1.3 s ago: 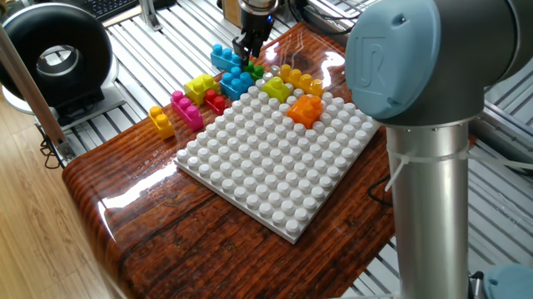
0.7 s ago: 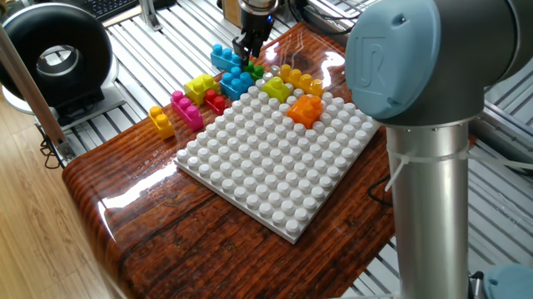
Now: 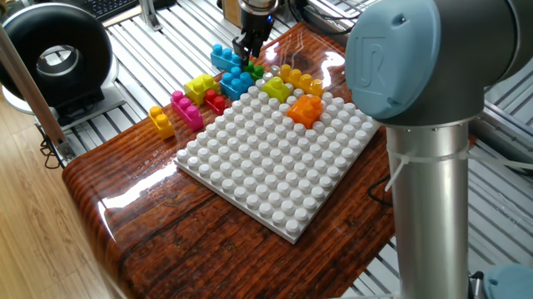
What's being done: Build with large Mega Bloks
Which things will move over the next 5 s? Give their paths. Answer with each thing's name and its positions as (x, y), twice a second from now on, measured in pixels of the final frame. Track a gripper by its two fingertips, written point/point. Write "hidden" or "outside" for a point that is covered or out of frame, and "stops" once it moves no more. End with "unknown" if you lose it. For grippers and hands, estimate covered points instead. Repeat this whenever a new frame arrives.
dark green block: (252, 71) (252, 71) (252, 71) (253, 70) (257, 66) (261, 60) (265, 54) (265, 54) (265, 54) (265, 54) (263, 79)
gripper: (244, 65)/(254, 58) (244, 68)/(254, 61) (245, 70)/(255, 63) (245, 71)/(254, 64) (244, 72)/(253, 65) (244, 73)/(252, 66) (249, 69)/(251, 67) (252, 63)/(253, 62) (256, 54)/(257, 53) (257, 54)/(257, 54) (251, 64)/(252, 64)

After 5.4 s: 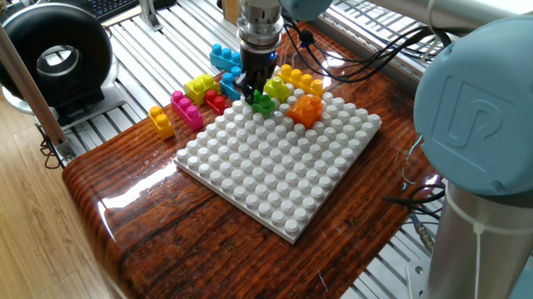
gripper: (254, 100)/(254, 99) (255, 102)/(256, 102) (255, 102)/(256, 102) (254, 104)/(255, 102) (253, 108)/(261, 101) (252, 109)/(262, 99) (252, 109)/(262, 99) (252, 108)/(262, 99) (254, 107)/(264, 98) (258, 101)/(266, 93) (262, 95)/(265, 93)

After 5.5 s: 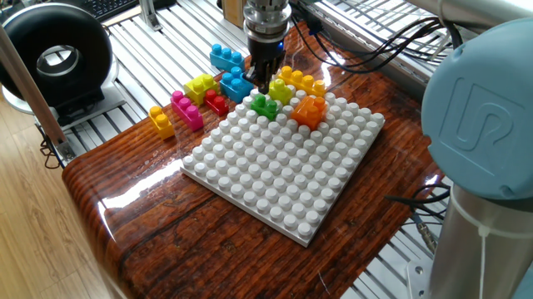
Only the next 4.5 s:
gripper: (263, 93)/(263, 93) (261, 96)/(261, 96) (260, 98)/(261, 98) (259, 98)/(261, 97) (260, 96)/(264, 92) (259, 83)/(263, 80) (256, 67)/(259, 65) (254, 59)/(257, 57) stops

